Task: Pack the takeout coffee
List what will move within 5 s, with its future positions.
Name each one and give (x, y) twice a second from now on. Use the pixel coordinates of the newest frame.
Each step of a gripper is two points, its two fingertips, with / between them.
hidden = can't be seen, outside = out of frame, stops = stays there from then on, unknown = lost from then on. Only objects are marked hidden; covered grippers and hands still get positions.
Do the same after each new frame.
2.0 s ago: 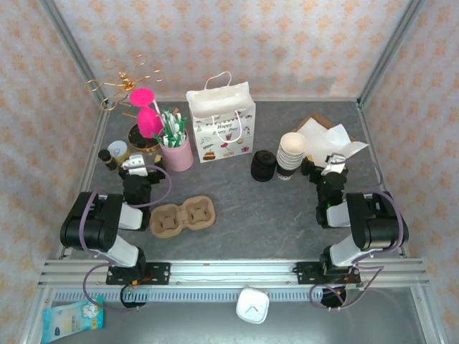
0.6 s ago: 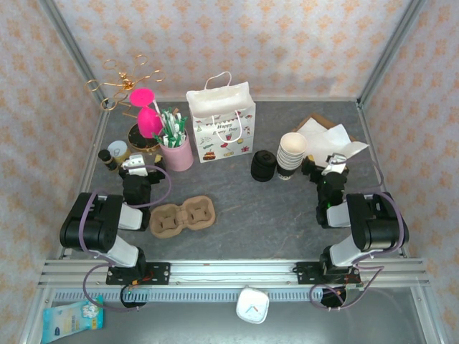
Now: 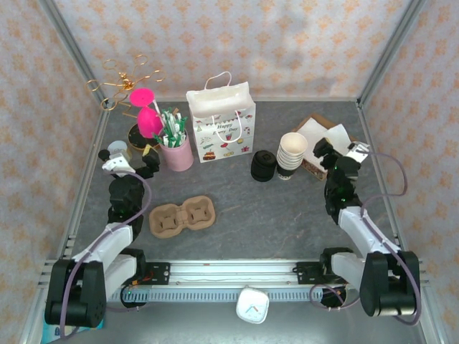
black paper cup: (293, 148) (293, 148) (292, 148) (292, 148) (290, 147) (290, 138) (295, 127) (263, 138) (252, 164) (241, 190) (235, 205)
robot's left gripper: (123, 153)/(148, 146) (146, 157)/(163, 147) (195, 172)/(214, 170) (208, 169)/(227, 168) (209, 169)/(229, 168) (211, 166)/(232, 166) (210, 164)/(231, 164) (195, 169)/(216, 168) (181, 179)/(203, 175) stops
robot's right gripper: (327, 140)/(347, 154) (326, 130)/(344, 145) (303, 140)/(317, 147) (302, 146)/(308, 149) (304, 146)/(306, 147) (306, 136)/(306, 136) (312, 126)/(312, 126) (281, 134)/(281, 134) (246, 190)/(246, 190) (246, 195)/(248, 195) (241, 183)/(250, 185)

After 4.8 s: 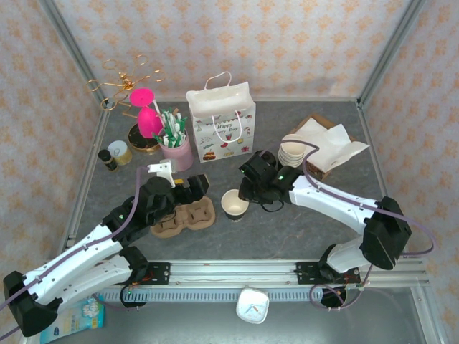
robot's left gripper: (182, 180)/(204, 176) (185, 176)/(208, 172) (188, 171)/(211, 166) stops
robot's right gripper: (244, 193)/(250, 195) (250, 162)/(262, 164) (253, 159)/(265, 159) (252, 157)/(263, 157) (236, 166)/(248, 165) (249, 154)/(268, 157) (249, 159)/(270, 162) (250, 163)/(270, 166) (251, 163)/(269, 166) stops

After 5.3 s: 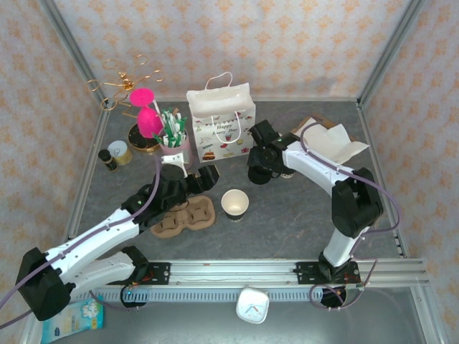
black cup lid: (260, 163) (260, 163) (260, 163) (260, 163) (260, 163) (261, 162) (259, 164) (253, 173) (246, 183) (239, 194) (235, 201)
robot's left gripper: (196, 174)/(215, 169) (218, 177)/(230, 173) (233, 172)/(241, 169) (239, 169)/(245, 166) (242, 169)/(247, 167) (243, 169)/(248, 166) (244, 169)/(248, 167) (239, 164)/(244, 162) (219, 171)/(225, 169) (194, 181)/(201, 178) (188, 185)/(195, 182)
robot's right gripper: (255, 161)/(273, 165) (254, 162)/(271, 167) (254, 162)/(271, 167) (253, 162)/(270, 167) (254, 161)/(270, 167) (254, 160)/(270, 166) (254, 157)/(271, 163) (252, 150)/(268, 156) (242, 173)/(260, 174) (227, 200)/(245, 196) (228, 202)/(246, 197)

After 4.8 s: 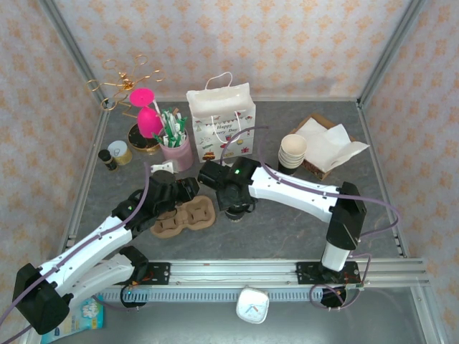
black paper cup: (235, 205) (235, 205) (237, 206) (237, 206) (237, 206) (263, 206) (298, 205) (318, 206) (323, 207) (323, 207) hidden
black cup lid: (235, 201) (235, 201) (238, 201) (238, 202) (238, 202) (265, 201) (301, 201) (321, 201) (325, 204) (325, 204) hidden
robot's left gripper: (189, 184)/(196, 182) (187, 185)/(195, 182) (187, 185)/(195, 182) (187, 185)/(195, 182) (187, 185)/(194, 183) (188, 182)/(196, 179) (200, 183)/(208, 181) (202, 181)/(210, 180) (202, 177)/(211, 175) (179, 169)/(190, 167) (138, 184)/(148, 178)
robot's right gripper: (228, 202)/(246, 197) (226, 203)/(244, 198) (228, 203)/(247, 198) (229, 205)/(248, 200) (228, 206)/(248, 201) (234, 203)/(253, 201) (292, 199)/(311, 205) (312, 196)/(332, 205) (311, 181)/(335, 193) (251, 181)/(277, 182) (185, 212)/(206, 205)

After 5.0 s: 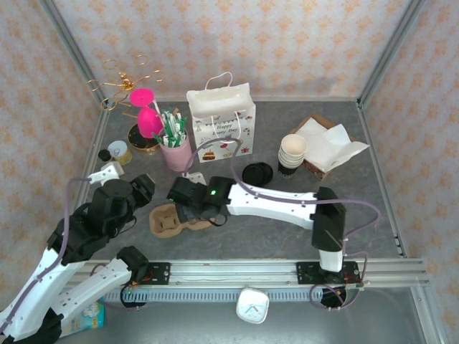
brown pulp cup carrier: (182, 216) (182, 216) (182, 216) (182, 216) (182, 216) (182, 216) (180, 212) (204, 200) (232, 187) (248, 179) (247, 179)
brown pulp cup carrier: (182, 217) (182, 217) (182, 217) (182, 217) (182, 217) (182, 217) (182, 217) (182, 217) (182, 217) (182, 217) (172, 214)
robot's left gripper: (138, 184)/(149, 178) (128, 194)/(137, 186) (126, 194)/(135, 186) (126, 195)/(136, 186) (127, 195)/(137, 186) (127, 194)/(137, 185) (126, 191)/(136, 182) (134, 186)/(144, 179) (177, 192)/(186, 188) (197, 212)/(207, 209) (183, 200)/(192, 196)
robot's right gripper: (185, 211)/(206, 205) (177, 217)/(194, 212) (174, 220)/(189, 215) (174, 218)/(189, 213) (177, 217)/(189, 213) (176, 216)/(188, 213) (176, 211)/(188, 208) (188, 198)/(200, 197) (235, 182)/(247, 183) (246, 176)/(258, 178) (244, 175)/(256, 176)

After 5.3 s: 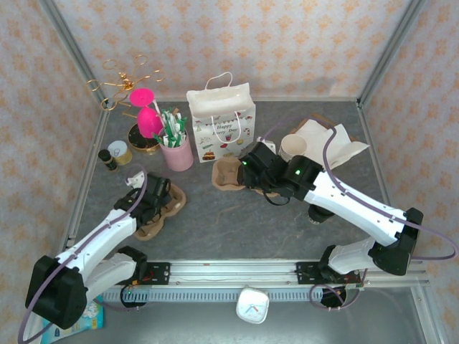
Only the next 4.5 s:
brown pulp cup carrier: (246, 178) (247, 169) (249, 157) (257, 148) (257, 148) (258, 148) (258, 146) (246, 144) (222, 143) (214, 154)
white printed paper bag: (222, 122) (222, 122) (222, 122) (222, 122) (223, 122) (227, 128) (222, 144) (213, 158) (213, 172) (212, 178)
robot's left gripper: (153, 199)/(161, 193) (154, 173)/(163, 167) (169, 117)/(180, 111) (185, 107)/(197, 103) (192, 105)/(195, 104) (194, 112)/(195, 112) (192, 134)/(193, 134) (186, 150)/(186, 150) (177, 163)/(177, 163) (174, 169)/(174, 168)
robot's right gripper: (243, 174)/(255, 175) (243, 169)/(255, 170) (247, 152)/(259, 154) (254, 145)/(265, 146) (254, 145)/(265, 146) (256, 142)/(267, 143) (256, 142)/(267, 142) (244, 142)/(254, 141) (219, 139)/(229, 137) (210, 149)/(219, 147)

